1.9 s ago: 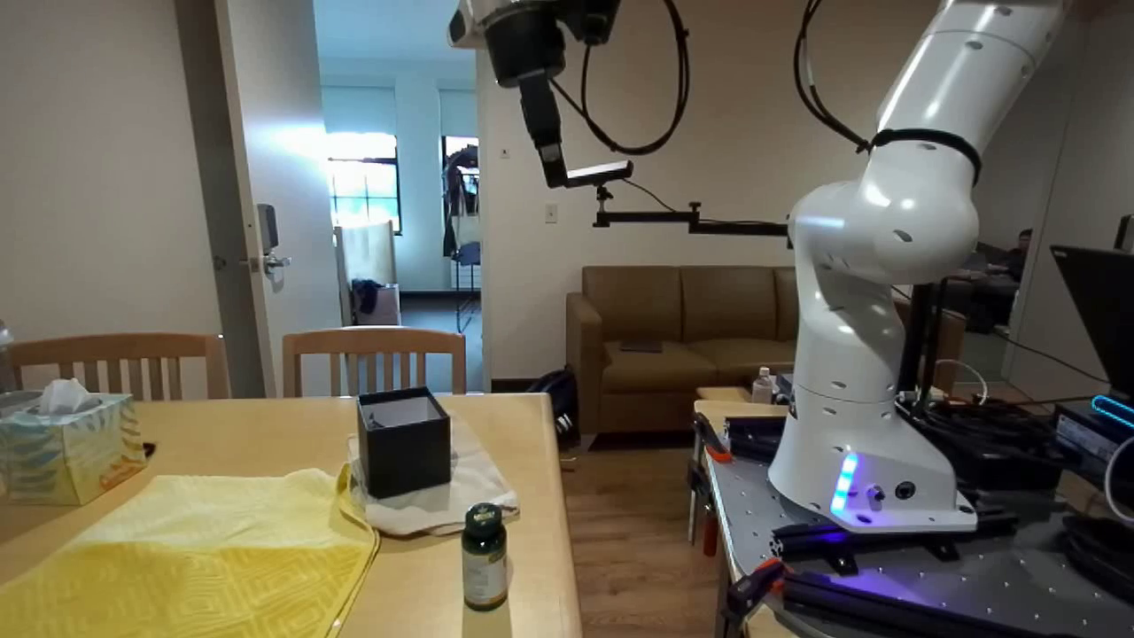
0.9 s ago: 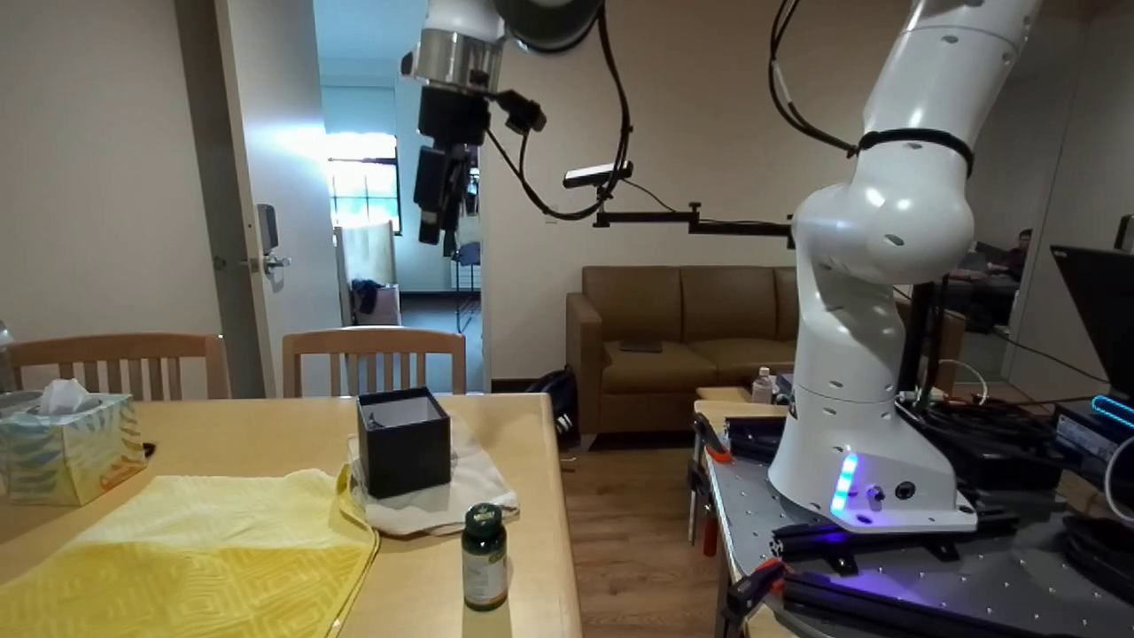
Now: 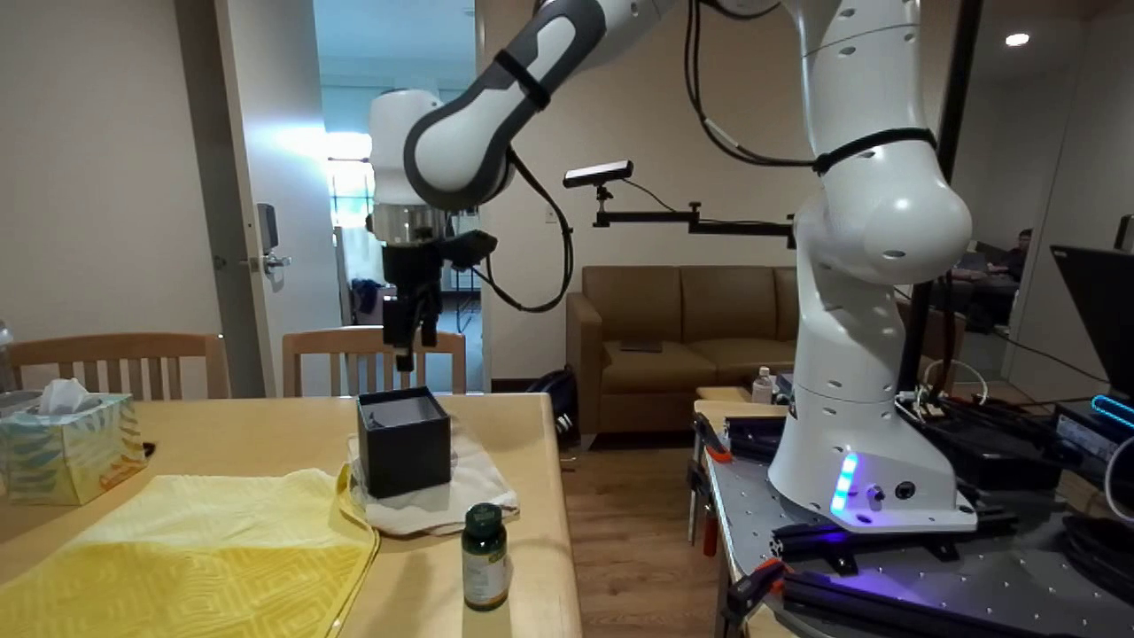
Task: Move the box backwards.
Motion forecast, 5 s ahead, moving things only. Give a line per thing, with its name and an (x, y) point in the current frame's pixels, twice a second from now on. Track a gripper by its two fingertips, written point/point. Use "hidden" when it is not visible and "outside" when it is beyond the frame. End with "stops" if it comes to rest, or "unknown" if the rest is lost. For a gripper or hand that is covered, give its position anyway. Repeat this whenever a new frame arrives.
black open box: (404, 443) (404, 443) (404, 443) (404, 443) (404, 443) (403, 441) (403, 427) (405, 395) (403, 370) (395, 361) (392, 353)
gripper: (429, 346)/(406, 369) (429, 390)/(406, 417) (436, 396)/(415, 423) (427, 419)/(422, 447) (416, 424)/(421, 440) (418, 432)/(420, 436) (419, 409)/(419, 410) (439, 373)/(440, 373) (436, 350)/(437, 351) (434, 343)/(435, 343) (430, 329)/(432, 329)

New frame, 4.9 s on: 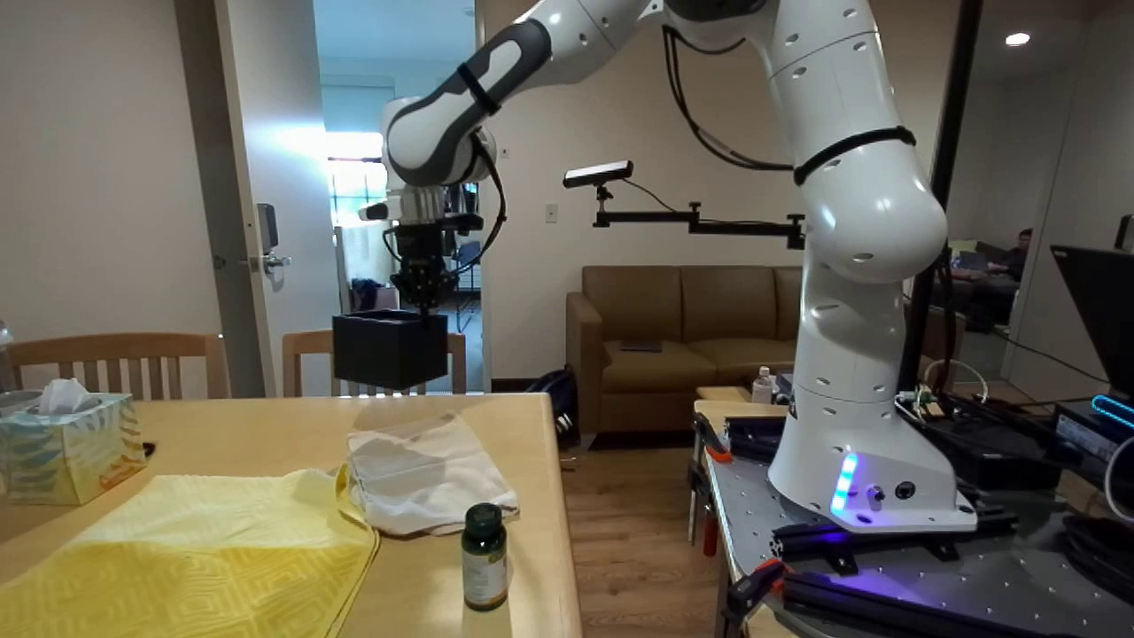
black open box: (390, 351) (390, 360) (372, 360) (339, 344) (325, 336) (328, 333) (331, 336) (328, 340) (305, 361) (274, 385) (273, 388)
gripper: (430, 329)/(431, 329) (434, 337)/(436, 337) (419, 332)/(420, 332) (388, 320)/(390, 320) (370, 306)/(372, 306) (375, 306)/(377, 306) (378, 309)/(379, 309) (378, 309)/(379, 309) (350, 334)/(351, 334) (328, 361)/(329, 361) (331, 360)/(333, 360)

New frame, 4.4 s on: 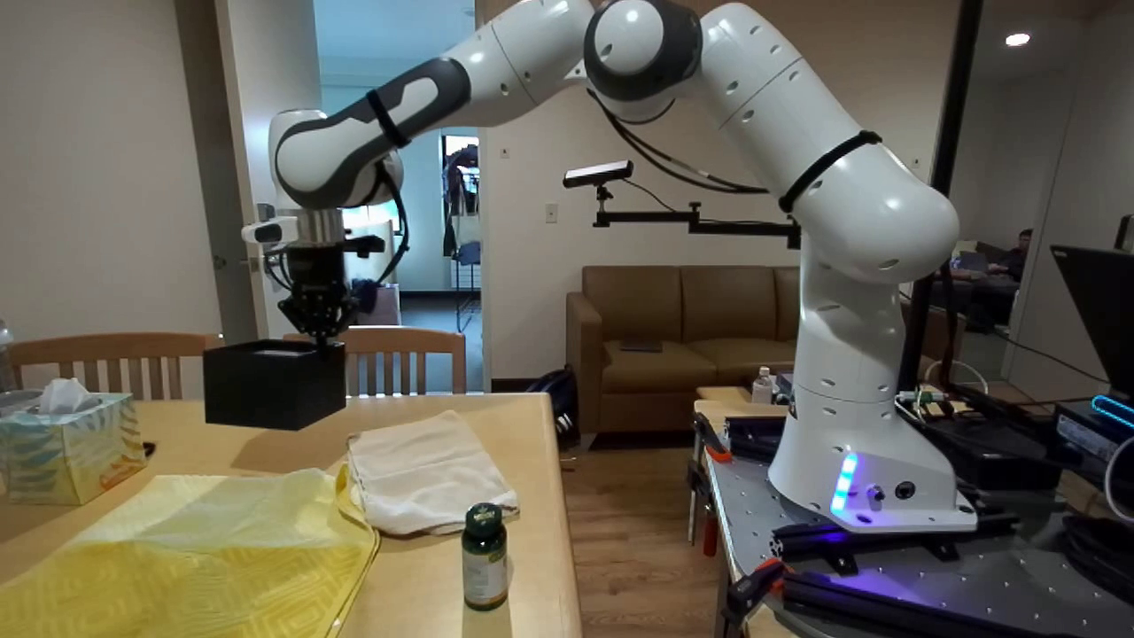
black open box: (275, 385) (273, 387) (272, 390) (271, 395) (272, 394) (273, 393) (273, 394) (277, 409) (284, 426) (298, 431) (303, 432)
gripper: (327, 359)/(329, 359) (333, 360)/(334, 360) (321, 363)/(322, 363) (321, 373)/(323, 373) (321, 373)/(322, 373) (320, 373)/(321, 373) (320, 373)/(321, 373) (323, 386)/(324, 386) (328, 400)/(329, 400) (348, 400)/(350, 400) (341, 404)/(361, 400)

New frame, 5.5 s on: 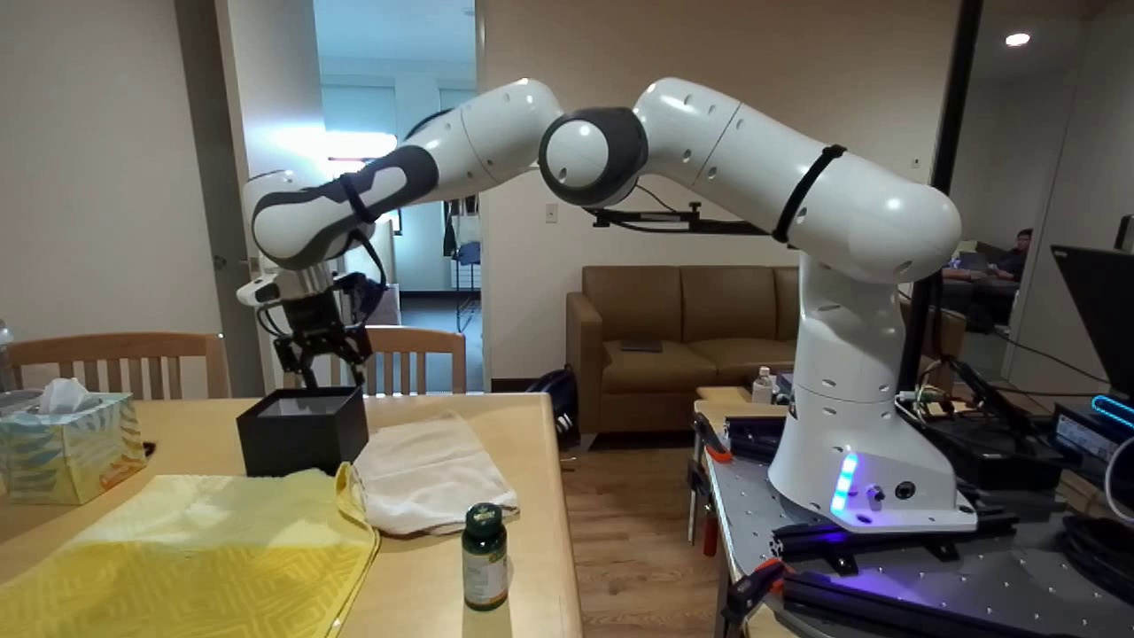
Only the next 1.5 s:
gripper: (318, 391)/(360, 384) (281, 333)/(330, 334) (288, 317)/(322, 323) (284, 331)/(297, 341)

